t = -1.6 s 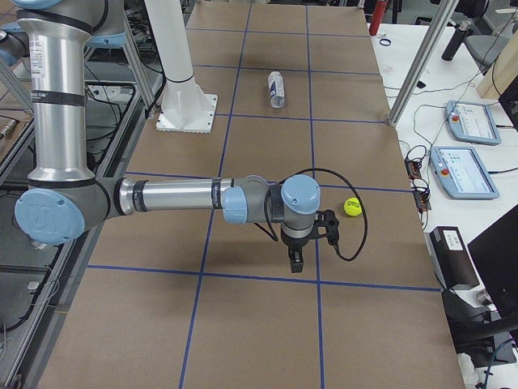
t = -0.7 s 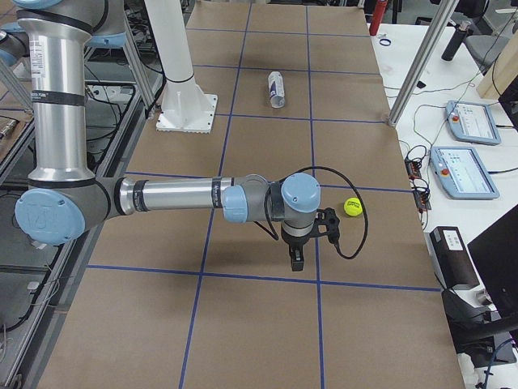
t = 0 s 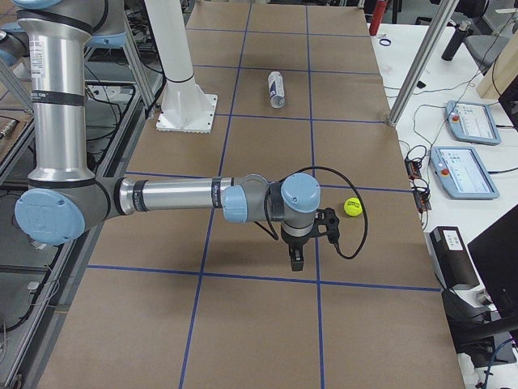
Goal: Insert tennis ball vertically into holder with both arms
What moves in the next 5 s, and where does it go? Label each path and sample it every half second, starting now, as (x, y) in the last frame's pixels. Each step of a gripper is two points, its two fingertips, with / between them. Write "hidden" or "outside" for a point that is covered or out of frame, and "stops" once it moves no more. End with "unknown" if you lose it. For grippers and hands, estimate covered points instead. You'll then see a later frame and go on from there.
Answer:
robot's left gripper: outside outside/(315, 5) (327, 16)/(315, 22) (313, 47)/(297, 50) (302, 70)/(284, 72) (294, 85)/(276, 86) (289, 92)/(271, 93) (288, 96)/(271, 97) (286, 99)/(269, 101) stops

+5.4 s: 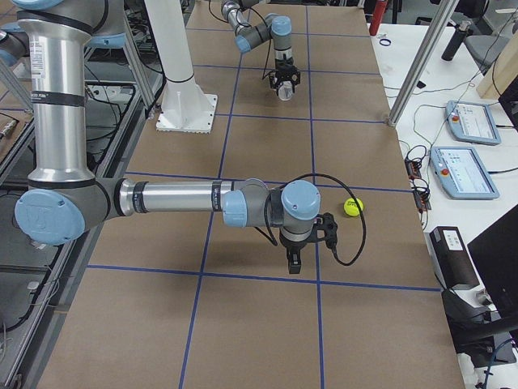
clear tennis ball can: (284, 81) (292, 82) (300, 83) (306, 85) (302, 87) (298, 90) stops
robot's left gripper: (291, 94)/(277, 96) (305, 73)/(291, 80) (317, 64)/(305, 70) (318, 64)/(306, 68) (314, 63)/(302, 67) (306, 70)/(294, 74) (306, 72)/(294, 77) (305, 73)/(294, 78) (306, 72)/(292, 78) (305, 71)/(291, 77) (306, 53)/(291, 58)

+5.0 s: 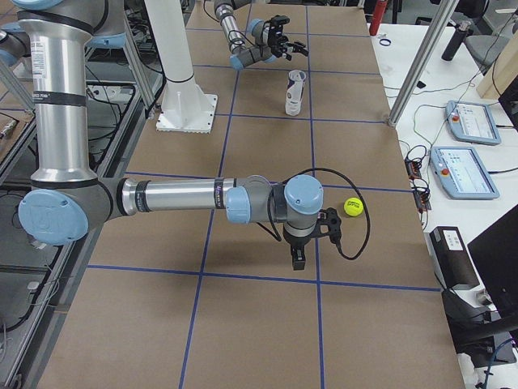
yellow tennis ball: hidden hidden hidden hidden (278, 203) (278, 203) (278, 203) (278, 203) (282, 196) (286, 188) (292, 173)
robot's left gripper: (306, 54)/(290, 59) (304, 35)/(289, 41) (288, 42)/(275, 45) (278, 59)/(266, 61) (278, 63)/(266, 65) (278, 63)/(266, 66) (279, 63)/(267, 66) (278, 63)/(267, 66) (279, 63)/(267, 66) (279, 67)/(267, 70) (283, 76)/(272, 80)
robot's right gripper: (293, 235)/(296, 264) (295, 233)/(298, 261) (301, 224)/(306, 252) (297, 223)/(302, 251) (298, 197)/(300, 221) (289, 185)/(292, 206) (283, 189)/(286, 209) (279, 194)/(283, 213) (277, 195)/(281, 213) (283, 188)/(286, 201) (293, 169)/(296, 183)

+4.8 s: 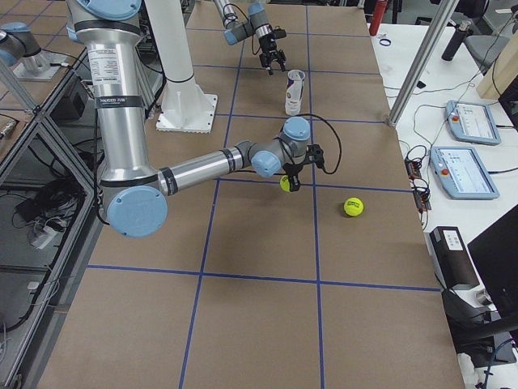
yellow tennis ball: (289, 182) (297, 155) (305, 128) (304, 120) (304, 112) (303, 109) (303, 108) (303, 107) (303, 106) (303, 105) (302, 98)
robot's left gripper: (283, 73)/(271, 77) (283, 81)/(272, 86) (285, 84)/(274, 91) (286, 88)/(275, 95) (285, 91)/(274, 98) (286, 93)/(275, 100) (289, 92)/(278, 99) (292, 94)/(281, 101) (296, 93)/(285, 101) (298, 92)/(288, 100) (299, 96)/(288, 104)
robot's right gripper: (289, 176)/(293, 190) (299, 149)/(303, 162) (305, 123)/(308, 136) (306, 114)/(308, 127) (304, 106)/(306, 119) (303, 102)/(304, 116) (303, 103)/(304, 116) (303, 102)/(304, 116) (303, 102)/(305, 115) (303, 101)/(304, 114) (304, 96)/(305, 109)

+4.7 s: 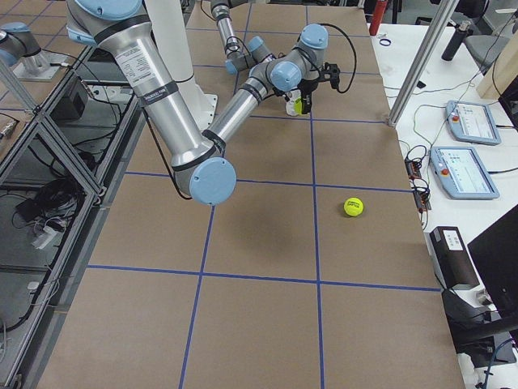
yellow tennis ball: (303, 105) (301, 94) (300, 83) (300, 75) (301, 71) (302, 67) (301, 67) (300, 69) (299, 72) (299, 75) (299, 76)
robot's right gripper: (303, 100)/(304, 113) (304, 92)/(306, 105) (303, 78)/(304, 92) (300, 70)/(301, 83) (302, 66)/(302, 79) (304, 61)/(304, 74) (302, 61)/(303, 74) (301, 63)/(302, 75) (301, 62)/(302, 76) stops

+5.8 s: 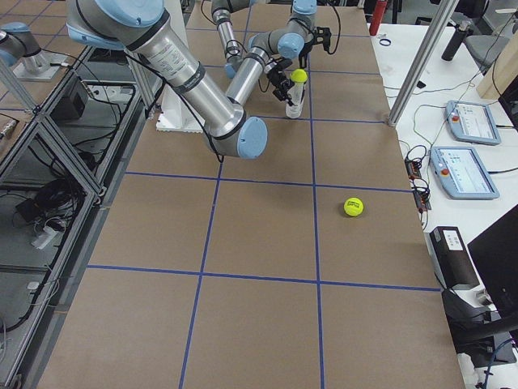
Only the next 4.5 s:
yellow tennis ball: (299, 77) (298, 84) (297, 92) stops
robot's right gripper: (302, 69)/(302, 69) (300, 74)/(300, 74) (299, 73)/(299, 73) (305, 74)/(305, 74) (320, 96)/(320, 96) (339, 135)/(340, 138) (343, 156)/(350, 171) (347, 180)/(356, 198) (351, 194)/(360, 212) (351, 199)/(361, 216)

